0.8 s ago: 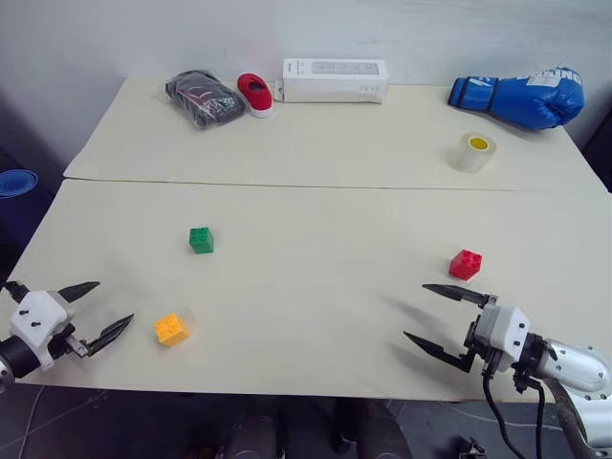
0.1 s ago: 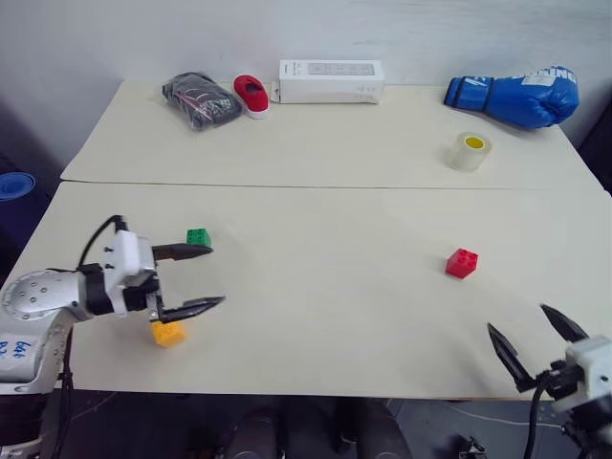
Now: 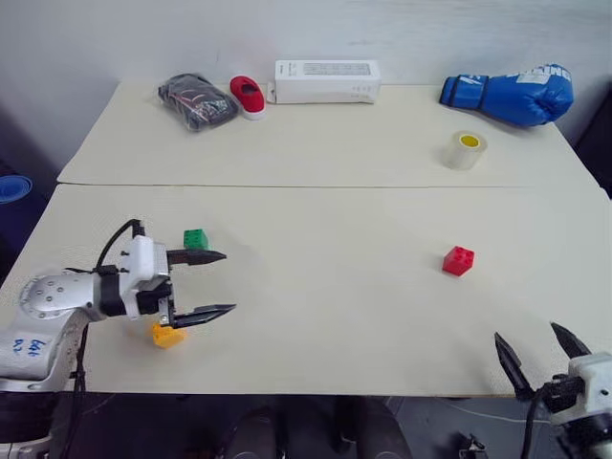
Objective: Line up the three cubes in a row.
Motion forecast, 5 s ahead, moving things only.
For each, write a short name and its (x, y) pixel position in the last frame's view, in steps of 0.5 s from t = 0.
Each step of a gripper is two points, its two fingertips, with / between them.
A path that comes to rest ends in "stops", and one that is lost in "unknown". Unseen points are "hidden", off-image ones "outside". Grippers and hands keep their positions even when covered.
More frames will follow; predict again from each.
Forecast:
red cube: (461, 263) (461, 263) (457, 260) (418, 262) (380, 294) (364, 307) stops
green cube: (198, 241) (198, 241) (198, 241) (198, 241) (198, 241) (198, 241) (198, 241) (198, 241) (205, 239) (249, 261) (288, 287)
left gripper: (227, 256)/(237, 305) (246, 253)/(251, 305) (245, 259)/(251, 311) (238, 259)/(247, 310) (224, 259)/(235, 309) (115, 271)/(147, 300) (97, 245)/(141, 253) (168, 226)/(206, 228) (191, 234)/(220, 233) (247, 248)/(257, 274) (292, 274)/(295, 302)
right gripper: (551, 322)/(495, 332) (511, 245)/(456, 240) (483, 250)/(446, 245) (422, 243)/(403, 259) (368, 264)/(366, 299) (383, 264)/(380, 311) (404, 239)/(387, 286) (397, 220)/(375, 264) (397, 225)/(374, 270) (418, 246)/(398, 295) (433, 269)/(413, 318)

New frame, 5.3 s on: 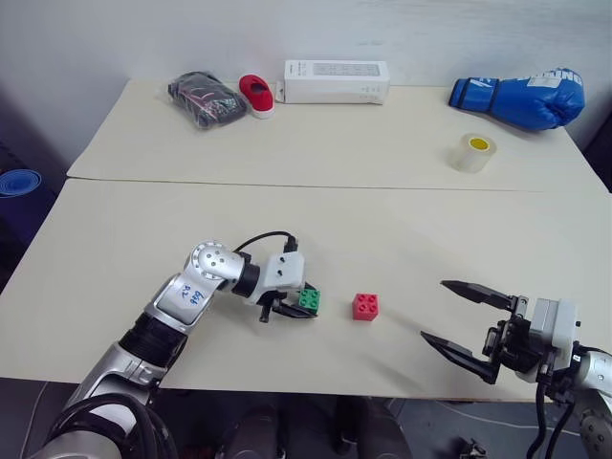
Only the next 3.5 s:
yellow cube: hidden hidden (164, 334) (164, 334) (164, 334) (211, 295) (242, 296) (238, 299)
left gripper: (317, 291)/(318, 316) (327, 278)/(322, 319) (192, 237)/(203, 281) (101, 316)/(114, 358) (164, 322)/(169, 357) (209, 282)/(213, 308) (245, 282)/(243, 310) (237, 278)/(229, 323)
right gripper: (441, 282)/(420, 332) (435, 275)/(416, 325) (389, 270)/(381, 326) (361, 278)/(356, 341) (370, 278)/(363, 340) (390, 273)/(378, 330) (395, 270)/(382, 325) (397, 269)/(385, 323)

